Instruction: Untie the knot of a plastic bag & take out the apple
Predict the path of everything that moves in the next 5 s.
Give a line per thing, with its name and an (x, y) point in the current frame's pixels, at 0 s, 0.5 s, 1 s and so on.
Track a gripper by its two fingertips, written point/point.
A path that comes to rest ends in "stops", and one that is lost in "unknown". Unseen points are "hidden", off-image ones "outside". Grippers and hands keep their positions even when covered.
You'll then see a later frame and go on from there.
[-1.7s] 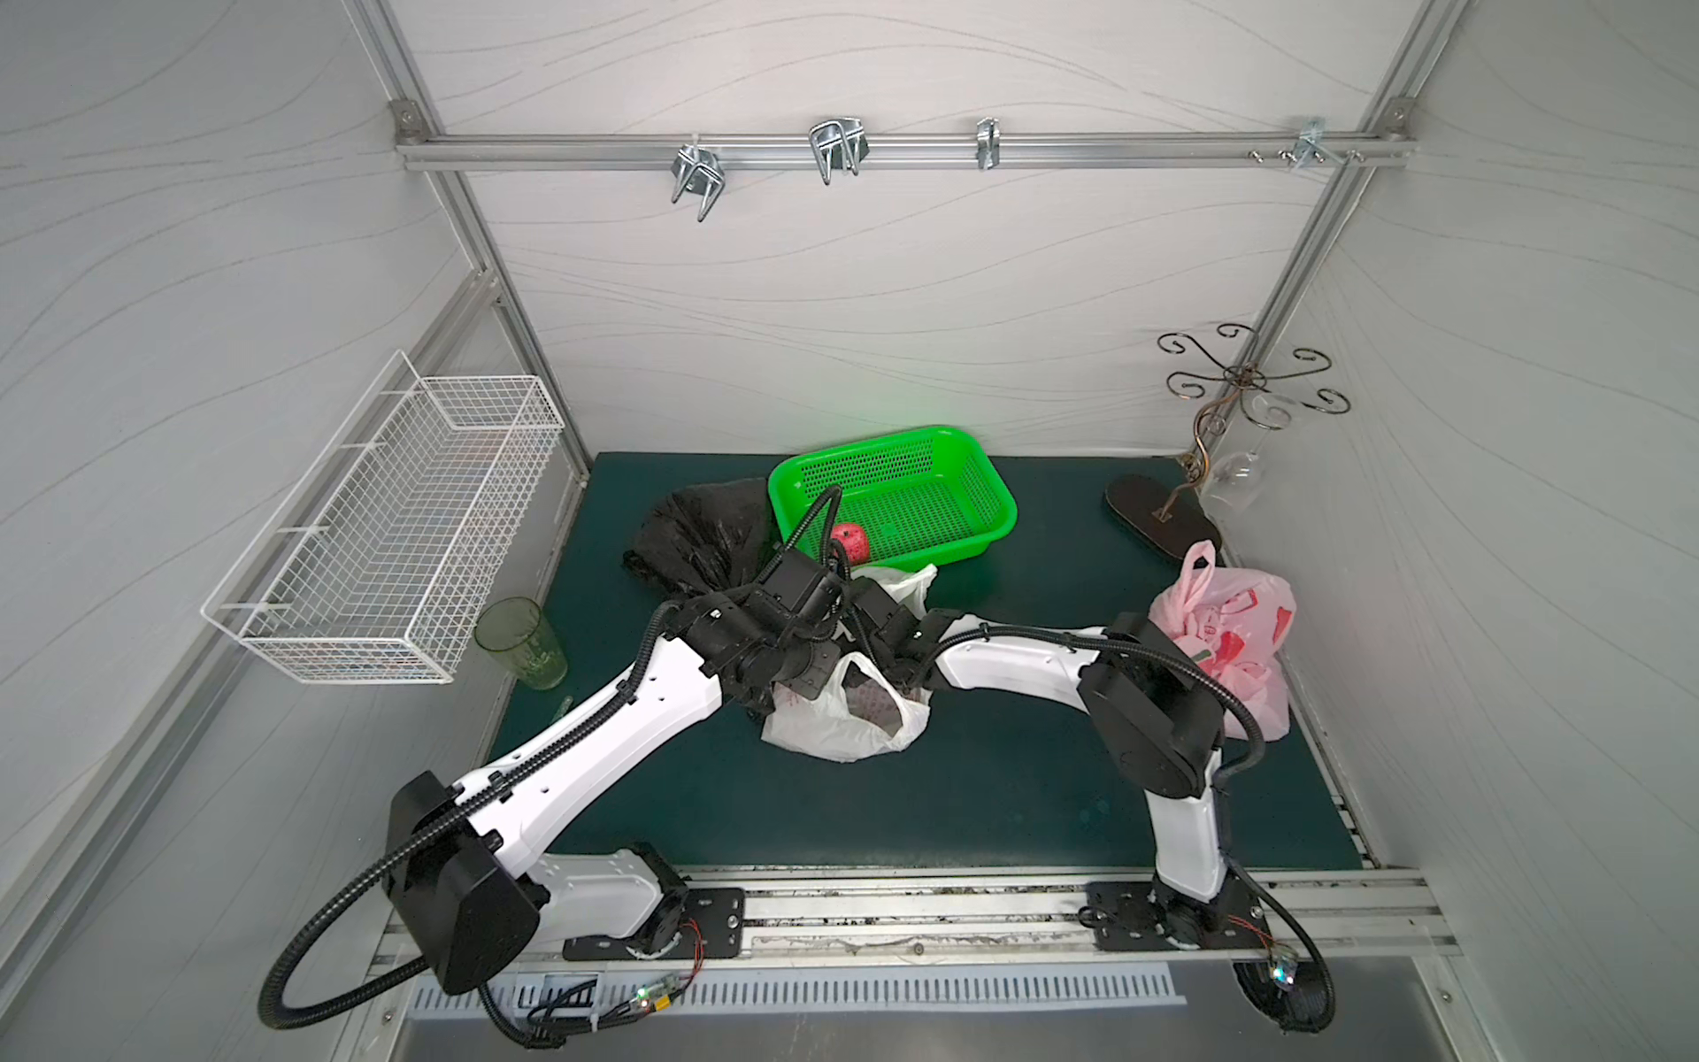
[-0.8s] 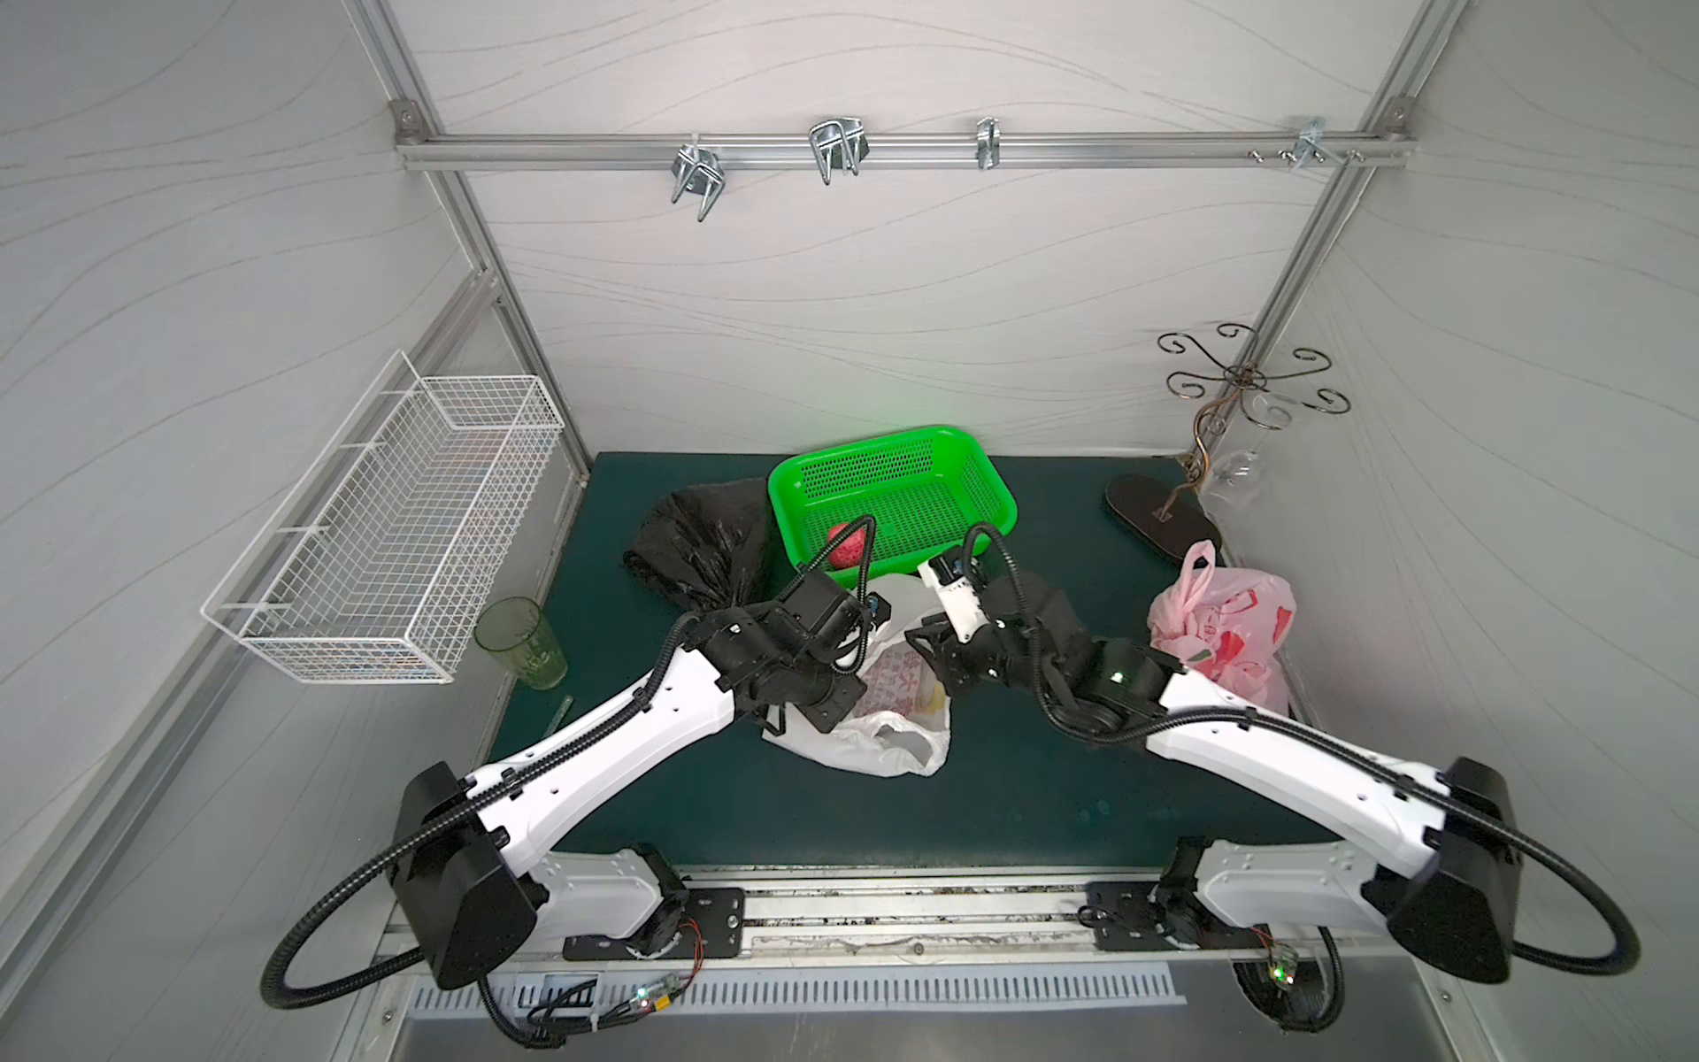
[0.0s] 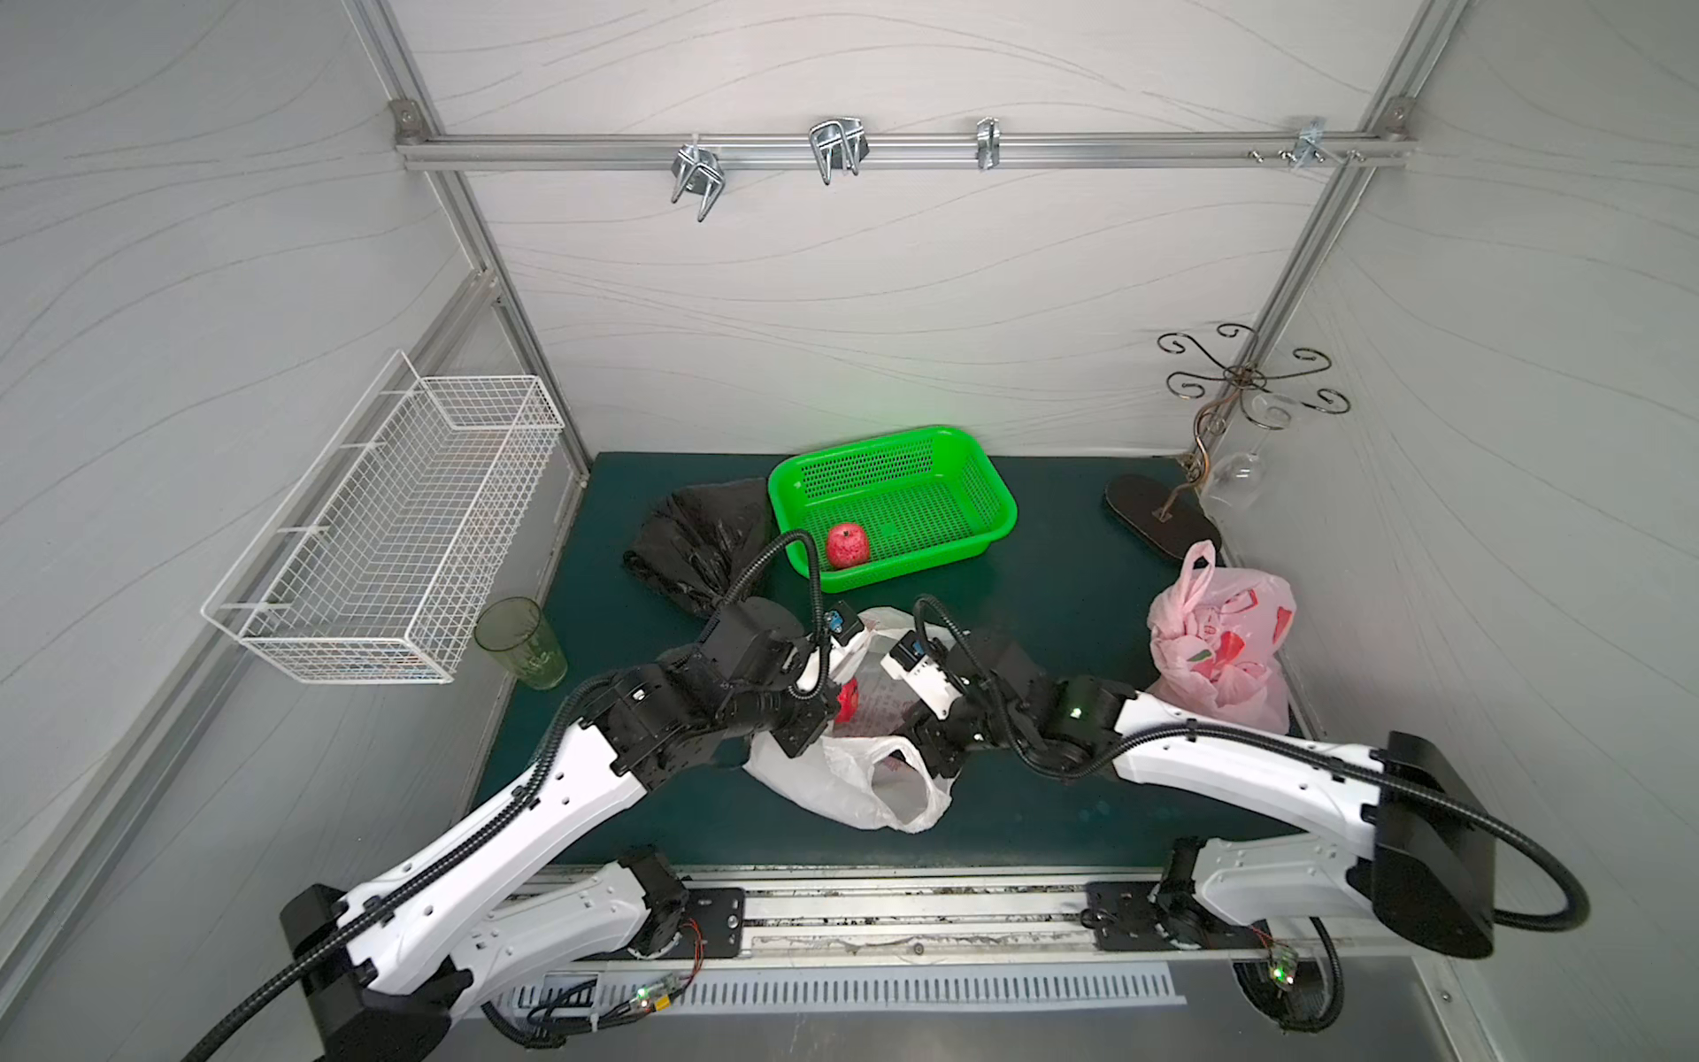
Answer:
white plastic bag: (852, 733) (842, 715) (832, 696) (823, 690) (818, 690) (830, 693) (878, 705) (901, 712) (901, 704) (897, 688) (895, 674)
red apple: (844, 701) hidden hidden hidden hidden hidden (925, 657) (940, 676) (949, 667) (991, 611) (1008, 551)
robot's left gripper: (839, 690)/(839, 690) (811, 691)/(827, 708) (745, 660)/(808, 665) (769, 675)/(814, 657) (778, 680)/(812, 661) (779, 684)/(811, 667) (777, 687)/(810, 671) (784, 669)/(820, 651) (838, 642)/(869, 637) (830, 654)/(864, 649) (825, 556)/(867, 550)
robot's right gripper: (885, 744)/(905, 717) (821, 704)/(865, 660) (812, 707)/(855, 665) (794, 707)/(836, 667) (796, 709)/(834, 674) (830, 710)/(857, 685) (895, 683)/(923, 656) (930, 669)/(962, 645) (898, 673)/(933, 652) (912, 613)/(951, 598) (995, 538)/(1035, 533)

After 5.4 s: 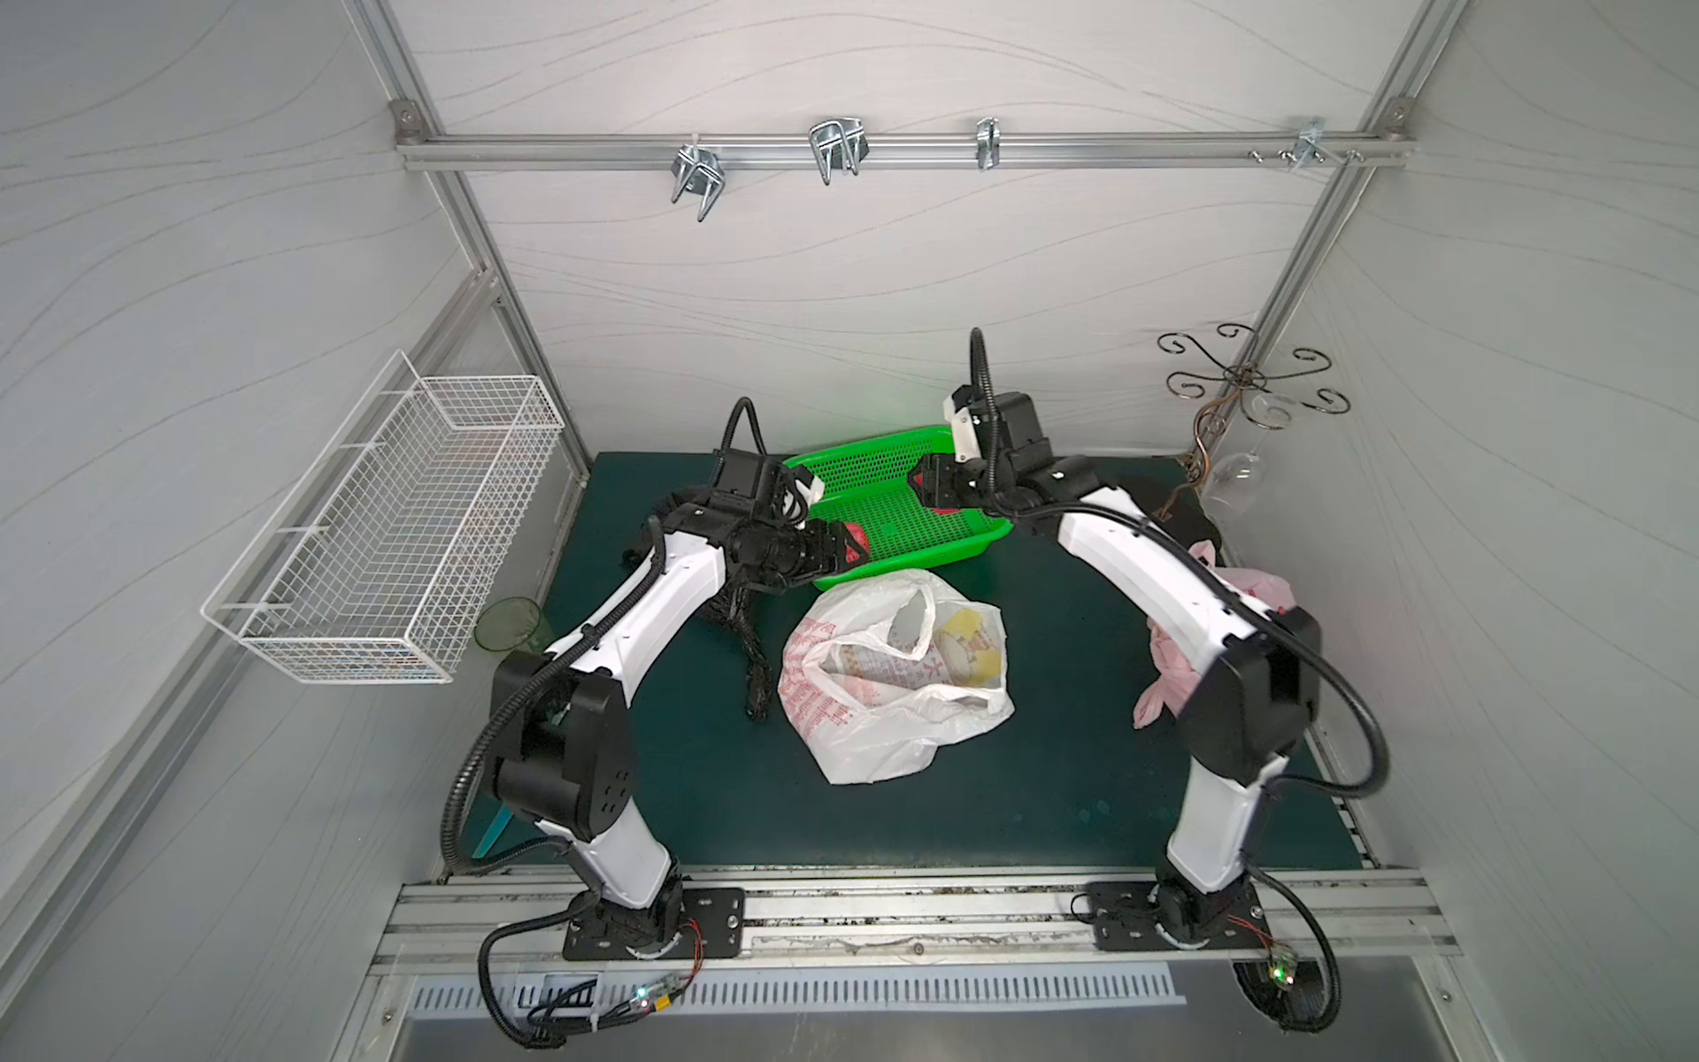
white plastic bag: (895, 674) (895, 674) (895, 674) (895, 674) (896, 679) (895, 697) (875, 713) (864, 727) (878, 725) (911, 689) (980, 636)
red apple: (942, 494) (900, 483) (900, 509) stops
robot's left gripper: (834, 566)/(869, 559) (855, 588)/(883, 585) (857, 584)/(883, 579) (850, 580)/(876, 575) (860, 604)/(890, 606) (874, 674)/(906, 679) (875, 727)/(907, 733) (854, 673)/(892, 681) (827, 775)/(862, 780) (851, 791)/(887, 794) (971, 675)/(1002, 682)
robot's right gripper: (915, 476)/(951, 475) (874, 470)/(904, 469) (887, 474)/(929, 476) (916, 486)/(966, 489) (959, 664)/(1005, 631) (970, 780)/(1008, 751) (903, 708)/(943, 686) (890, 721)/(932, 695) (915, 705)/(965, 676) (967, 652)/(1026, 633) (1053, 636)/(1119, 621)

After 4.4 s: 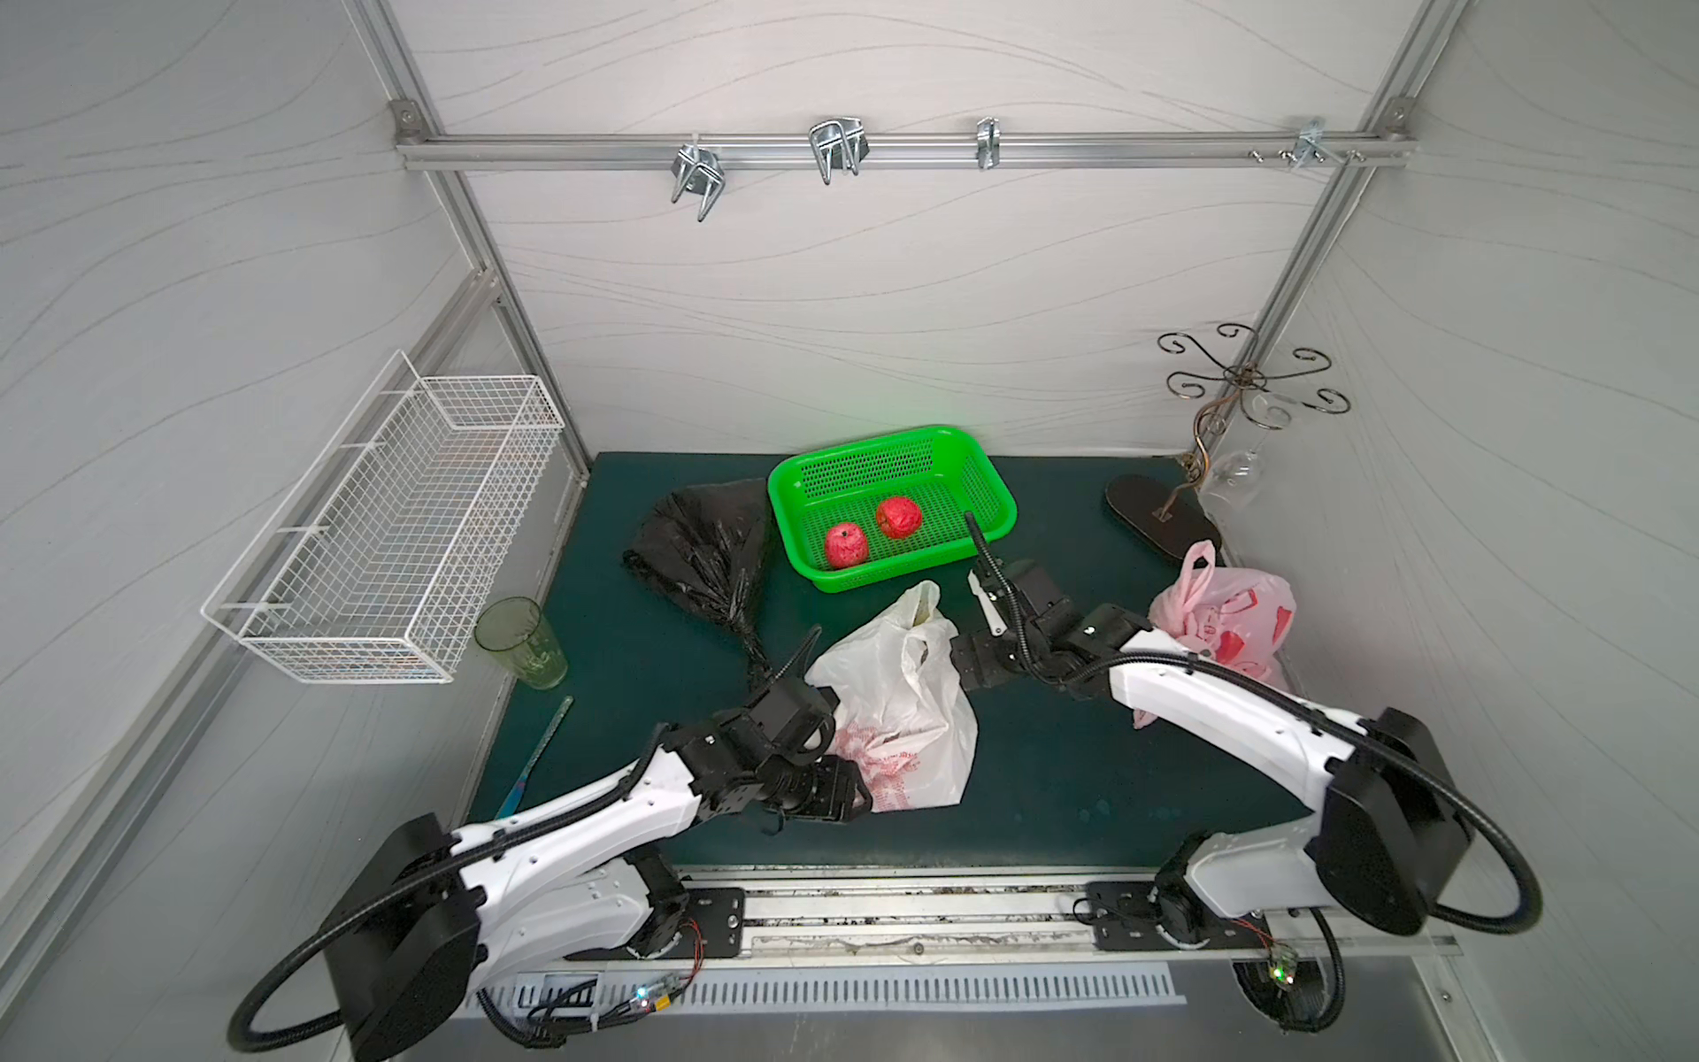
white plastic bag: (892, 704) (961, 650) (1030, 597) (1084, 555) stops
black plastic bag: (704, 552) (704, 552) (704, 552) (704, 552) (704, 552) (704, 553) (707, 559) (726, 600) (826, 664) (892, 684) (885, 675)
robot's left gripper: (837, 801)/(871, 804) (942, 701)/(973, 709) (1026, 611)/(1057, 617) (986, 599)/(1019, 605) (754, 613)/(797, 598) (724, 633)/(763, 610) (741, 612)/(746, 609) (760, 634)/(760, 634) (857, 642)/(857, 642) (932, 644)/(932, 644) (931, 653)/(954, 666)
robot's right gripper: (956, 658)/(1013, 638) (1033, 641)/(1097, 626) (1076, 646)/(1143, 632) (1061, 660)/(1128, 645) (1002, 674)/(1057, 658) (1010, 679)/(1064, 661) (1008, 680)/(1063, 662) (1010, 681)/(1064, 663) (1027, 662)/(1085, 642) (1041, 664)/(1100, 644) (1026, 665)/(1085, 644)

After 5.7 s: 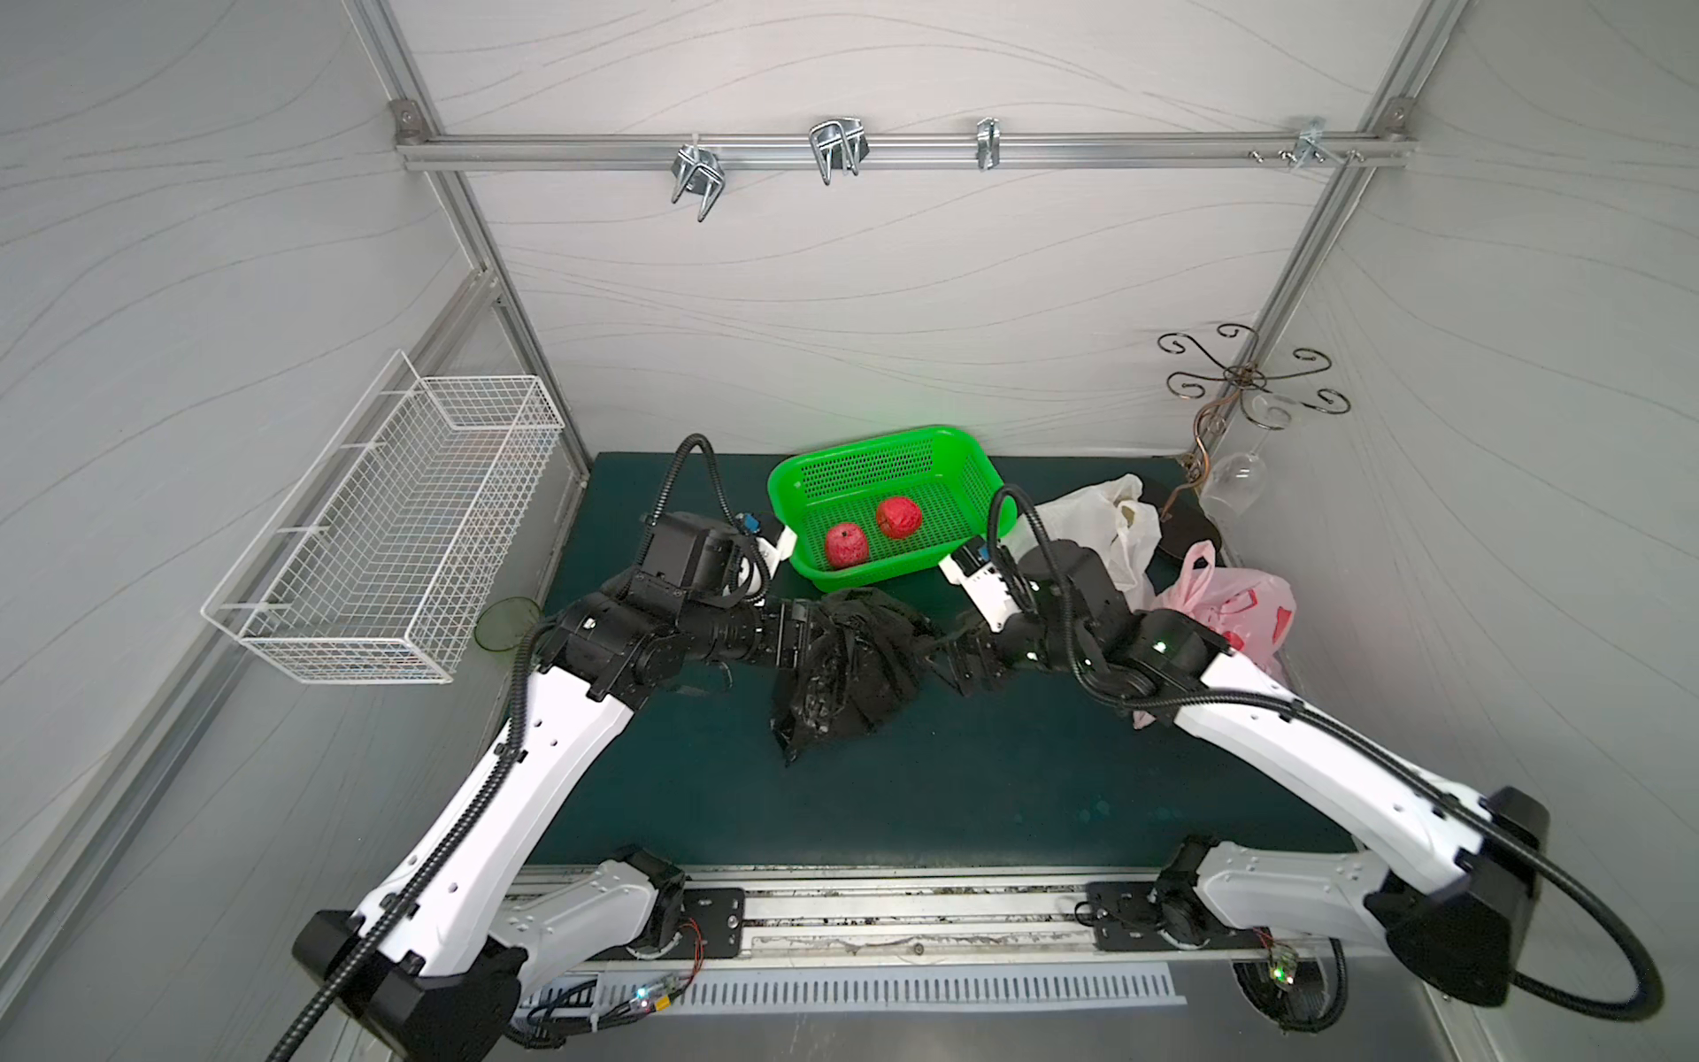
robot's left gripper: (793, 623)/(834, 631) (749, 639)/(790, 646) (732, 644)/(773, 646) (797, 640)/(821, 649) (833, 623)/(855, 646) (871, 645)/(882, 667) (868, 654)/(868, 654) (824, 661)/(824, 661) (773, 665)/(776, 667) (801, 637)/(823, 660) (877, 638)/(890, 662)
robot's right gripper: (922, 655)/(959, 622) (852, 627)/(882, 592) (849, 619)/(850, 618) (906, 645)/(906, 645) (909, 679)/(909, 679) (917, 675)/(917, 675) (933, 659)/(933, 659) (986, 682)/(986, 682) (1008, 697)/(1014, 694) (997, 702)/(1018, 677) (926, 717)/(945, 687)

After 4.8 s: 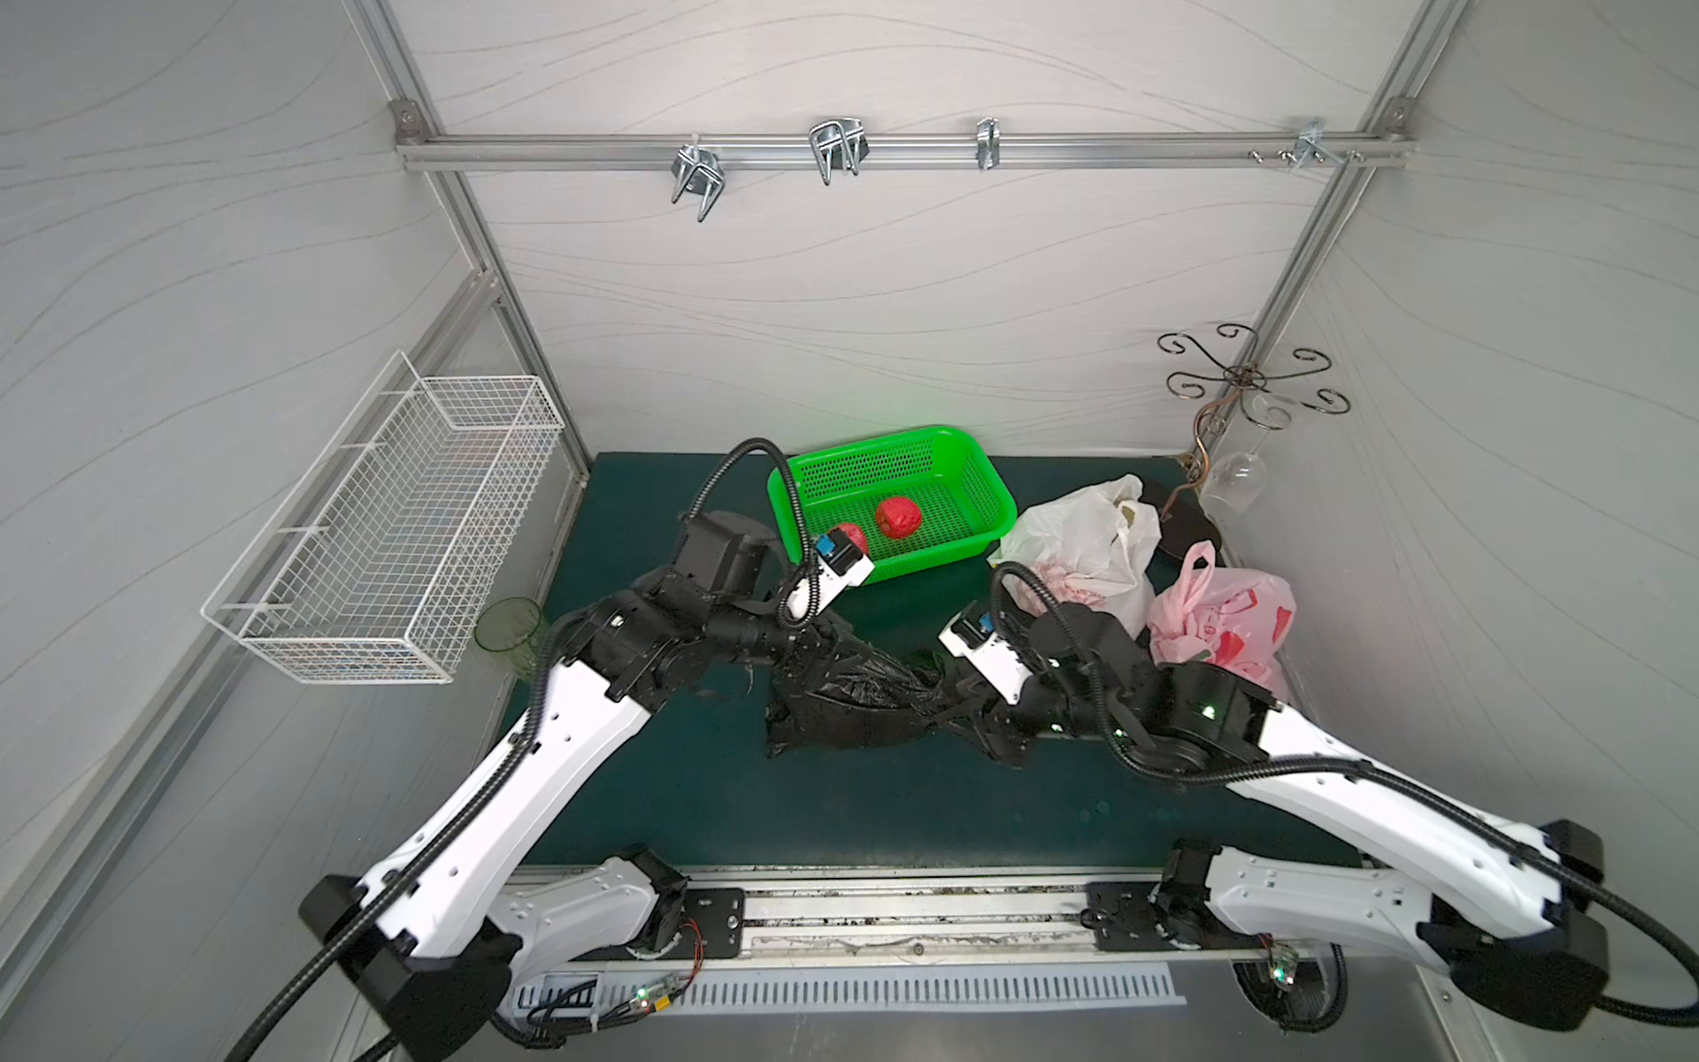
robot's left gripper: (855, 631)/(871, 655) (882, 648)/(894, 671) (873, 648)/(873, 648) (870, 644)/(870, 644) (830, 628)/(830, 628) (763, 627)/(763, 627) (776, 587)/(826, 623) (800, 632)/(846, 646) (777, 658)/(823, 661) (780, 642)/(826, 643) (795, 640)/(826, 639)
robot's right gripper: (942, 718)/(961, 688) (928, 707)/(947, 681) (934, 685)/(952, 662) (934, 672)/(934, 672) (1003, 627)/(1003, 627) (1055, 647)/(1056, 646) (1038, 652)/(1062, 639) (972, 753)/(997, 695) (958, 740)/(986, 674) (971, 670)/(972, 670) (987, 665)/(987, 664)

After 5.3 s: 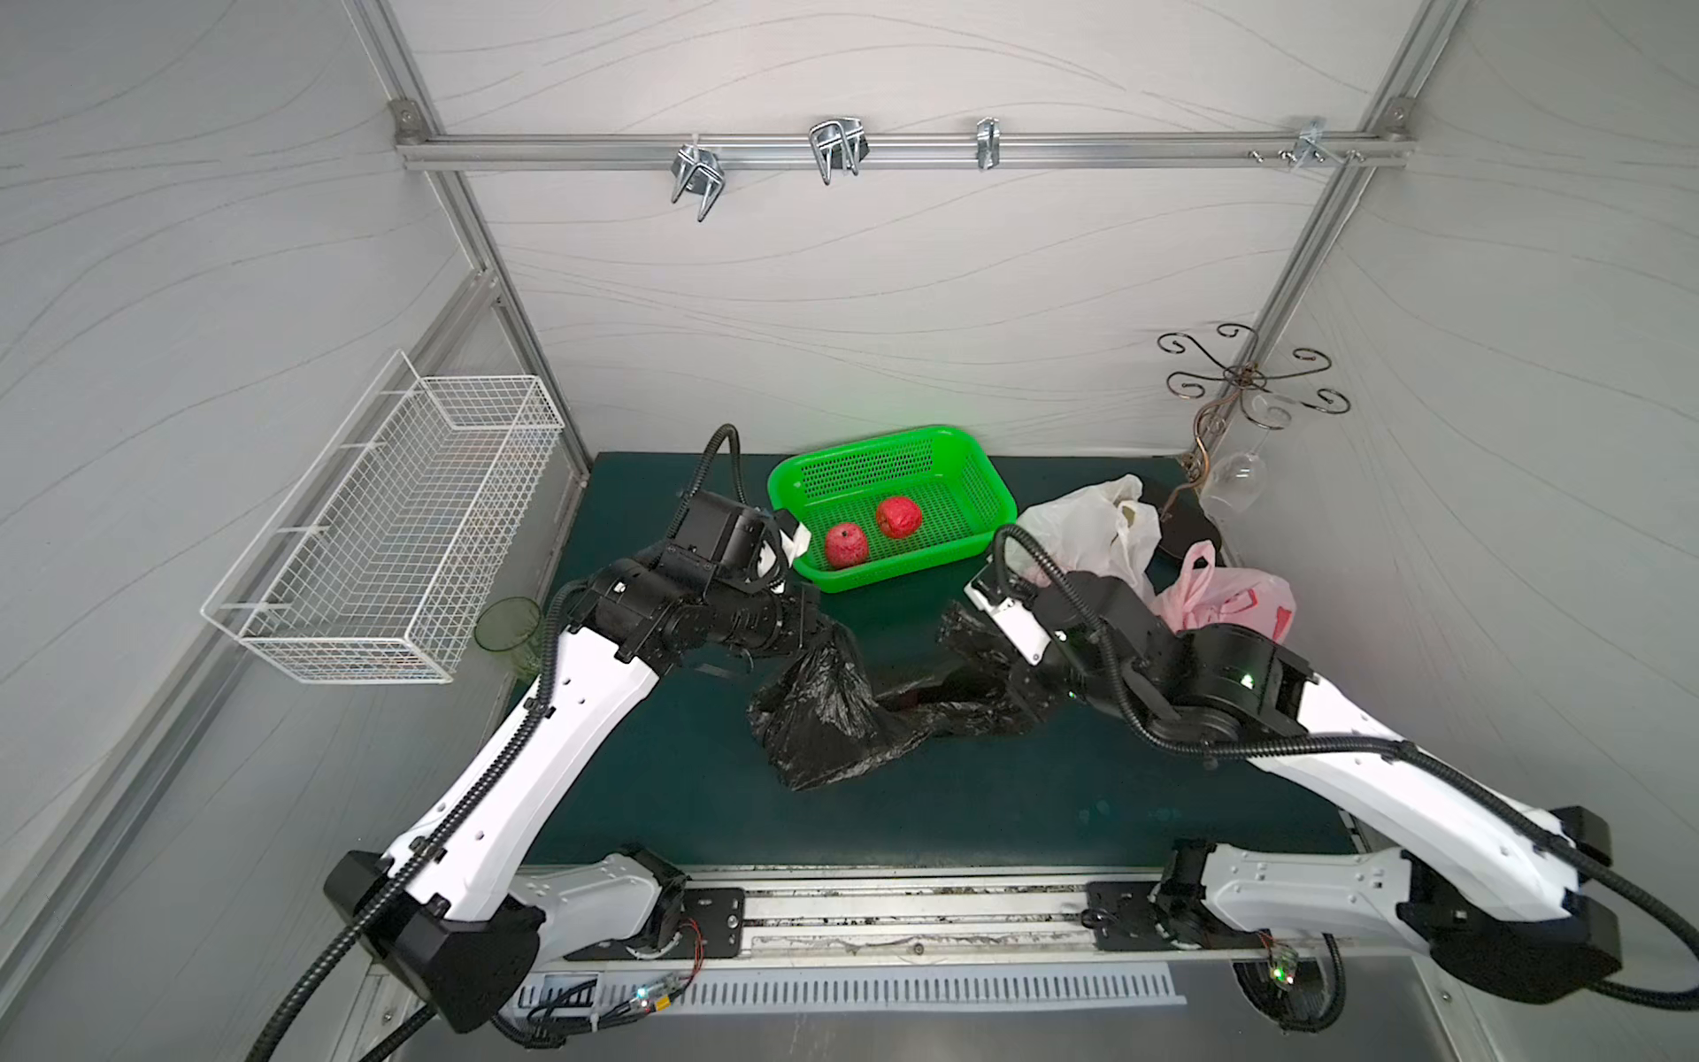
black plastic bag: (873, 704) (905, 599) (918, 599) (916, 666) (912, 710) stops
robot's left gripper: (830, 630)/(830, 630) (824, 427)/(824, 427) (798, 508)/(798, 508) (767, 683)/(777, 683) (741, 612)/(771, 617) (834, 643)/(865, 660) (821, 647)/(852, 663) (810, 633)/(841, 645) (810, 634)/(841, 646) (811, 636)/(842, 647) (822, 642)/(849, 655)
robot's right gripper: (999, 641)/(1000, 641) (998, 476)/(998, 476) (1017, 520)/(1017, 520) (1036, 689)/(1043, 684) (1047, 676)/(1084, 654) (947, 804)/(969, 761) (1005, 797)/(1037, 779) (939, 804)/(969, 776) (911, 796)/(951, 788) (872, 799)/(906, 803) (850, 767)/(873, 765)

